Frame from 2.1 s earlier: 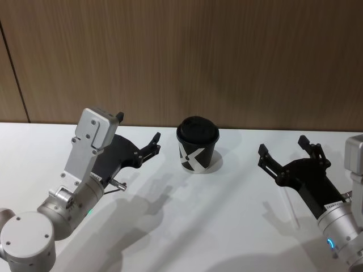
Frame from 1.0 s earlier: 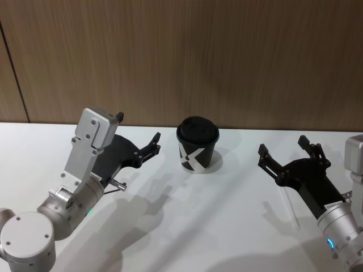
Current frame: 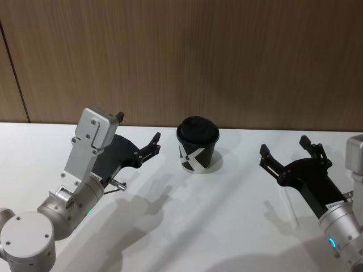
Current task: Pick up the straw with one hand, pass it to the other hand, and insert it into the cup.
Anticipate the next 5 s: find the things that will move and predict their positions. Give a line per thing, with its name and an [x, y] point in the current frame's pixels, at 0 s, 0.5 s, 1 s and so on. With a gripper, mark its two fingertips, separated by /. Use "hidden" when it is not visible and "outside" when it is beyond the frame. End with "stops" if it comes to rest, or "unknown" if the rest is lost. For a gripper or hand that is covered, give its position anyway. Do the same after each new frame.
robot's right gripper: [264, 149]/[302, 139] [277, 156]/[314, 145] [286, 167]/[321, 156] [285, 179]/[319, 165] [278, 191]/[311, 175] [272, 198]/[305, 184] [270, 203]/[302, 190] [270, 207]/[303, 197] [269, 210]/[302, 200] [269, 212]/[302, 202] [269, 213]/[302, 204]

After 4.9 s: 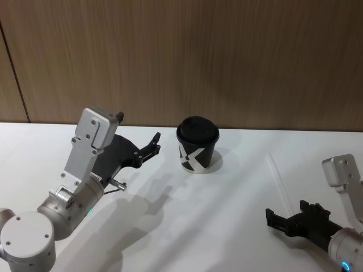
white straw: [284, 192] [284, 192] [284, 192] [277, 190] [271, 189] [269, 188] [268, 177] [268, 160] [275, 139] [271, 124] [253, 115]
robot's right gripper: [269, 213]/[302, 204] [269, 213]/[302, 204] [272, 212]/[298, 205] [281, 210]/[291, 207] [287, 210]/[288, 210] [287, 210]/[288, 210] [288, 202]/[289, 202] [293, 187]/[294, 186] [306, 165]/[307, 165] [306, 149]/[307, 148] [289, 141]/[290, 140]

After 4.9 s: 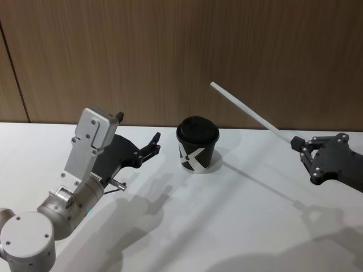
white straw: [257, 116] [239, 109] [231, 106] [229, 105] stops
robot's left gripper: [124, 115]/[159, 136] [124, 115]/[159, 136] [124, 115]/[159, 136] [127, 114]/[162, 135] [142, 109]/[176, 128] [163, 102]/[194, 120] [181, 99]/[209, 111] [190, 97]/[215, 103] [200, 96]/[223, 98] [206, 95]/[228, 96] [211, 93]/[230, 94]
robot's right gripper: [293, 143]/[293, 141] [277, 136]/[278, 135] [271, 134]/[271, 133] stops

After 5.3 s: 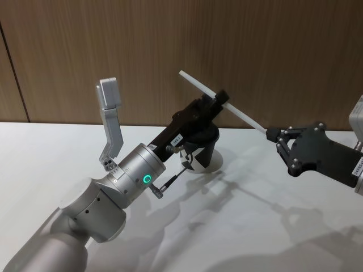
white straw: [228, 106] [228, 107] [227, 112] [226, 113] [221, 111] [215, 108] [210, 101] [206, 91] [201, 80] stops
robot's left gripper: [214, 93]/[227, 94] [217, 95]/[222, 95] [218, 96]/[219, 96] [218, 96]/[219, 96] [216, 95]/[217, 95] [214, 93]/[215, 94] [212, 83]/[213, 84] [207, 66]/[208, 67] [205, 63]/[206, 64] [206, 64]/[207, 65] [207, 66]/[208, 67]
robot's right gripper: [268, 133]/[269, 132] [268, 133]/[269, 132] [264, 135]/[269, 128] [257, 143]/[273, 119] [253, 149]/[279, 114] stops

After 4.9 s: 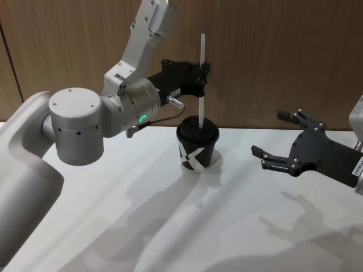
white straw: [202, 80] [204, 81] [206, 81] [207, 81] [209, 82] [211, 85] [210, 87] [208, 89] [206, 94] [204, 111] [204, 131]
robot's left gripper: [206, 66]/[208, 66] [209, 67]/[210, 68] [211, 66]/[212, 67] [212, 66]/[213, 67] [213, 67]/[215, 68] [216, 70]/[218, 71] [215, 71]/[216, 72] [213, 73]/[214, 74] [210, 79]/[211, 80] [206, 83]/[212, 85] [200, 80]/[219, 90]

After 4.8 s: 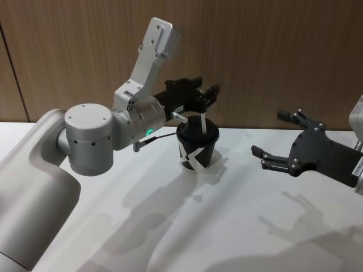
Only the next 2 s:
robot's left gripper: [202, 81]/[216, 88] [194, 78]/[223, 92] [194, 83]/[225, 99] [191, 85]/[221, 101] [188, 80]/[218, 96]
robot's right gripper: [253, 149]/[279, 114] [253, 147]/[279, 113] [253, 117]/[282, 87] [251, 82]/[282, 61] [243, 65]/[271, 55]

